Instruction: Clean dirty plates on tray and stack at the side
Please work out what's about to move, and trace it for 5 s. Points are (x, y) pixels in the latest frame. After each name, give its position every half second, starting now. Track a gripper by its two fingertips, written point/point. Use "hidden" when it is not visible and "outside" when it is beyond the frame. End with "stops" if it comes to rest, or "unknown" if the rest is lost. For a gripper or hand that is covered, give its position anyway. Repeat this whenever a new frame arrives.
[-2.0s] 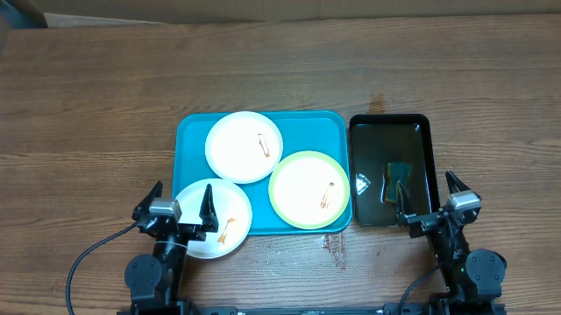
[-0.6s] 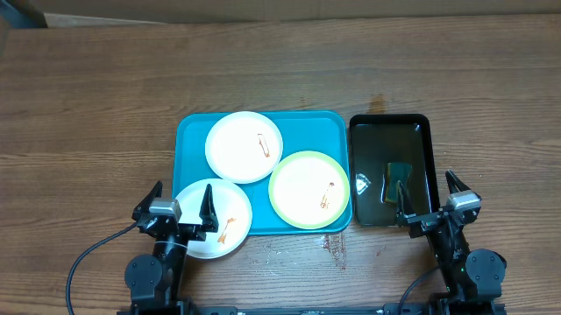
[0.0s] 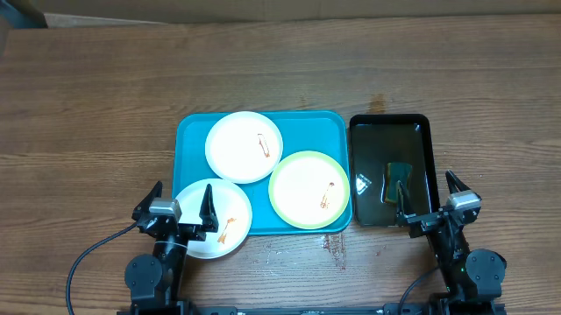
robot's left gripper: (162, 183)/(207, 185) (162, 183)/(207, 185) (138, 188)/(186, 183) (126, 173)/(181, 170) (153, 123)/(205, 131) (184, 149)/(227, 148) (227, 168)/(254, 165) (240, 178)/(273, 178) (244, 181)/(274, 180) (257, 183)/(277, 183) (260, 184)/(276, 184)
robot's right gripper: (399, 185)/(446, 174) (399, 184)/(446, 174) (398, 185)/(445, 174) (418, 176)/(464, 170) (427, 147)/(480, 152) (402, 158)/(435, 166) (386, 178)/(424, 190) (387, 186)/(422, 198) (395, 202)/(402, 204) (388, 201)/(411, 208) (387, 200)/(412, 208)

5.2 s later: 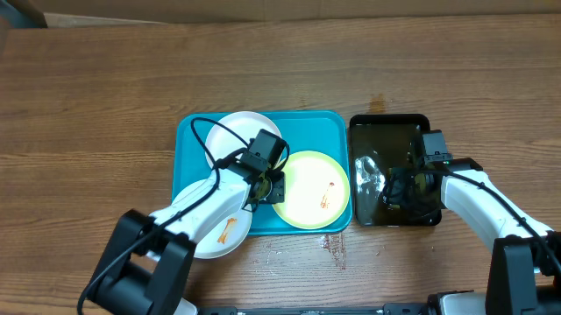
pinkish white plate: (244, 147) (231, 148) stops
robot's left gripper: (266, 191)/(272, 191) (255, 210)/(270, 209) (256, 184)/(274, 183) (255, 192)/(271, 191) (255, 191)/(272, 191) (254, 190)/(274, 190) (254, 190)/(274, 190) (254, 190)/(274, 189) (258, 188)/(272, 187) (263, 189)/(266, 189) (262, 189)/(267, 189)
robot's right gripper: (387, 200)/(411, 208) (384, 198)/(413, 207) (382, 191)/(418, 201) (393, 175)/(407, 179) (389, 172)/(417, 179) (386, 184)/(426, 192) (401, 199)/(408, 201) (385, 181)/(425, 189) (394, 188)/(412, 192) (409, 182)/(409, 182) (406, 192)/(407, 192)

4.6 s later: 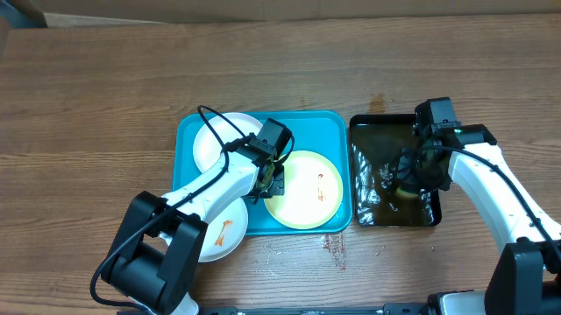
green and yellow sponge: (408, 179) (408, 190) (381, 181) (332, 174) (322, 180) (321, 184) (320, 186) (307, 189) (326, 164) (329, 168) (322, 173)
robot's right gripper: (409, 182)/(409, 182) (406, 192)/(407, 192) (382, 185)/(382, 185) (326, 175)/(326, 175) (328, 180)/(332, 179) (325, 188)/(339, 184) (329, 190)/(329, 190) (304, 197)/(304, 197) (325, 162)/(325, 162) (331, 179)/(331, 179) (325, 181)/(325, 181)

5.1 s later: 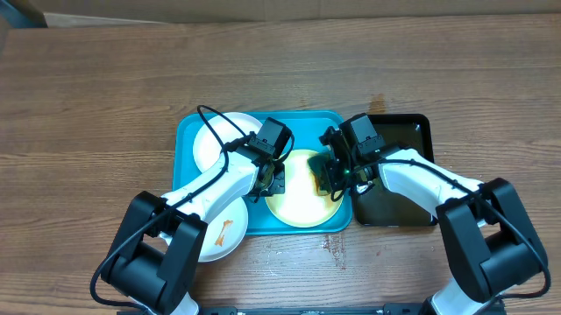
yellow-green plate: (304, 188) (304, 188) (302, 189) (299, 190) (291, 157) (284, 124) (288, 124) (290, 127) (289, 125) (286, 121) (285, 129)
green and yellow sponge: (321, 173) (309, 165) (322, 171) (335, 176) (368, 182) (401, 188) (405, 192) (404, 194) (404, 193) stops
robot's left gripper: (266, 187)/(266, 187) (266, 187)/(266, 187) (266, 187)/(266, 187) (259, 188)/(259, 188) (244, 138)/(244, 138) (262, 120)/(262, 120) (269, 119)/(269, 119) (268, 119)/(268, 119) (259, 117)/(259, 117) (252, 112)/(252, 112) (236, 99)/(236, 99)
robot's right gripper: (322, 182)/(322, 182) (312, 169)/(312, 169) (316, 175)/(316, 175) (340, 178)/(340, 178) (409, 164)/(409, 164) (396, 188)/(415, 194) (401, 201)/(404, 202) (396, 176)/(423, 185) (395, 171)/(414, 178) (398, 169)/(408, 173) (385, 174)/(421, 187)

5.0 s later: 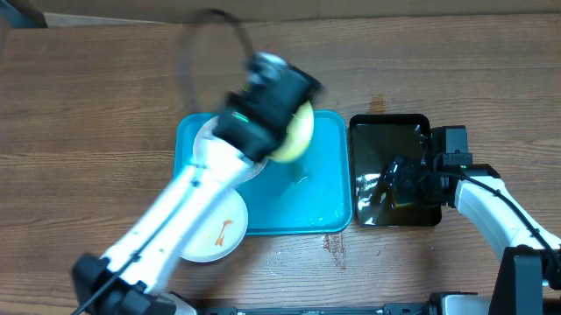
yellow-green plate: (285, 129) (169, 124) (103, 122) (110, 126) stops
pinkish white plate: (231, 148) (231, 148) (231, 148) (231, 148) (231, 148) (232, 148) (238, 148) (243, 148) stops
robot's left gripper: (236, 99)/(236, 99) (74, 119)/(74, 119) (76, 143)/(76, 143) (77, 154)/(105, 126) (144, 140)/(174, 126) (181, 157)/(208, 151) (192, 158)/(207, 155) (203, 155)/(212, 154) (207, 153)/(215, 151) stops
robot's right gripper: (385, 174)/(421, 187) (385, 174)/(421, 187) (385, 174)/(421, 187) (385, 174)/(421, 187) (385, 174)/(421, 187) (385, 174)/(421, 187) (385, 174)/(421, 187) (385, 174)/(421, 187) (382, 177)/(418, 191) (386, 198)/(409, 208) (389, 206)/(406, 215)

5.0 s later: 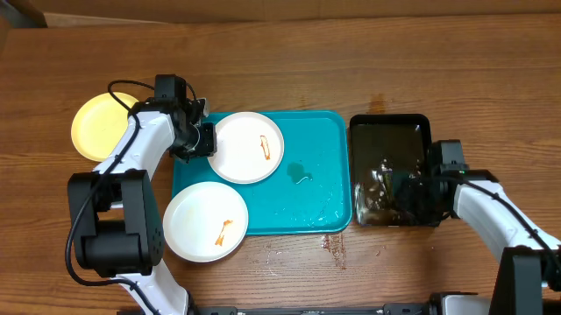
pinkish white plate: (245, 148) (245, 148) (245, 148) (245, 148) (251, 148) (254, 148) (256, 149) (256, 148) (257, 148) (261, 147) (265, 146)
green and yellow sponge: (399, 189) (401, 192) (393, 187) (392, 186) (391, 186) (393, 186) (395, 185) (398, 179) (400, 186) (361, 162) (322, 138)
robot's left gripper: (207, 150)/(216, 149) (205, 148)/(219, 146) (206, 146)/(218, 144) (205, 144)/(219, 142) (213, 148)/(222, 147) (220, 149)/(220, 149) (220, 149)/(220, 149) (220, 146)/(220, 146) (221, 145)/(221, 145) (230, 143)/(230, 143) (238, 143)/(238, 143)
robot's right gripper: (389, 206)/(406, 215) (382, 174)/(412, 185) (385, 179)/(395, 181) (373, 190)/(413, 195) (382, 193)/(405, 196) (395, 189)/(395, 189) (397, 191)/(398, 191) (399, 186)/(399, 186) (401, 192)/(401, 193) (372, 155)/(372, 155) (315, 133)/(315, 133)

